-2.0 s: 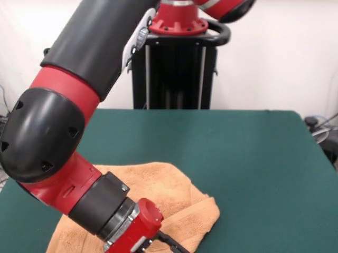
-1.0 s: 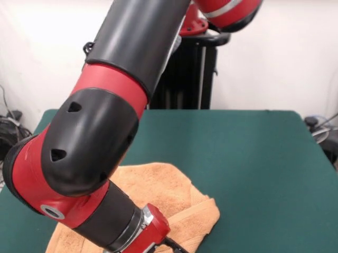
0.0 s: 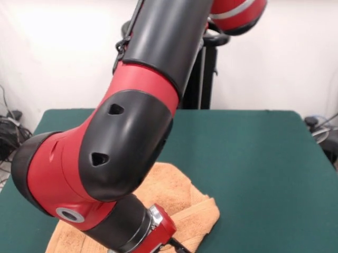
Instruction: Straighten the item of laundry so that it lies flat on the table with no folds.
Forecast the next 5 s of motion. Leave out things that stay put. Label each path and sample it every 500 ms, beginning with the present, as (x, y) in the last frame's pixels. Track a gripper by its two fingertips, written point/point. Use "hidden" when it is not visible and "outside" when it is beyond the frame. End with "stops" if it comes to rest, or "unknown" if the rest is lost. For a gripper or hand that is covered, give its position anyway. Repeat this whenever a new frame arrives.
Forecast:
orange towel: (130, 216) (130, 216) (130, 216) (131, 216) (133, 214) (141, 213) (154, 213) (158, 215) stops
gripper: outside outside outside outside (193, 252)/outside (226, 228)/(205, 235) (263, 214)/(241, 223) (255, 221)/(234, 228) (233, 235)/(212, 238) (241, 238)/(220, 242) (248, 237)/(226, 239)

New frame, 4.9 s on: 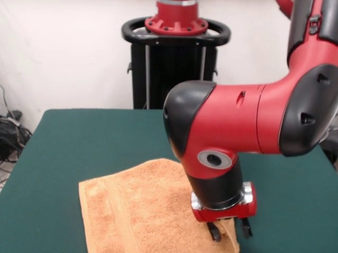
gripper: (246, 239)/(224, 242) (253, 216)/(231, 219) (257, 197)/(234, 199) (266, 193)/(242, 196) (274, 190)/(248, 193) (244, 192)/(220, 193) (197, 174)/(173, 174) (162, 194)/(136, 192) (164, 221)/(136, 218) (175, 243)/(149, 242) outside

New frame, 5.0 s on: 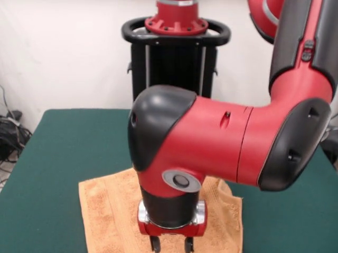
orange towel: (160, 215) (160, 215) (165, 215) (168, 215) (169, 216) (170, 217) (170, 218) (161, 217) (147, 215) stops
gripper: outside (203, 241)/(181, 242) (231, 223)/(209, 226) (251, 223)/(228, 227) (263, 231)/(241, 236) (270, 236)/(249, 241) (270, 237)/(249, 241) (245, 241)/(224, 246) (184, 233)/(163, 236) (182, 218)/(161, 221) (193, 215)/(172, 219)

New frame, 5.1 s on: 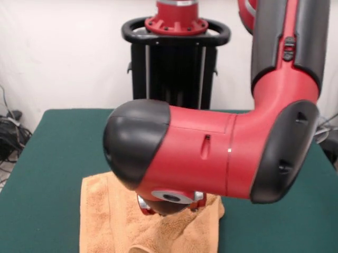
gripper: (193, 212)/(172, 216) (173, 179)/(153, 188) (148, 166)/(130, 178) (130, 180)/(112, 192) (121, 203)/(104, 214) (122, 206)/(105, 218) (120, 203)/(104, 214) (121, 200)/(104, 210) (115, 191)/(99, 201) (98, 174)/(82, 184) (78, 154)/(62, 164)

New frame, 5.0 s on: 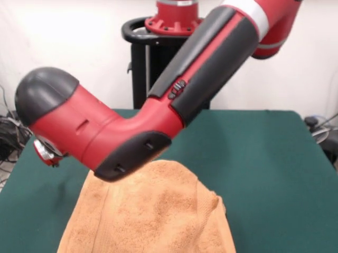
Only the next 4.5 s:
gripper: (78, 154)/(62, 163) (81, 151)/(63, 160) (99, 160)/(82, 170) (115, 185)/(97, 196) (109, 206)/(90, 217) (112, 209)/(95, 220) (116, 216)/(99, 227) (115, 220)/(99, 232) (111, 220)/(95, 233) (108, 219)/(93, 233)

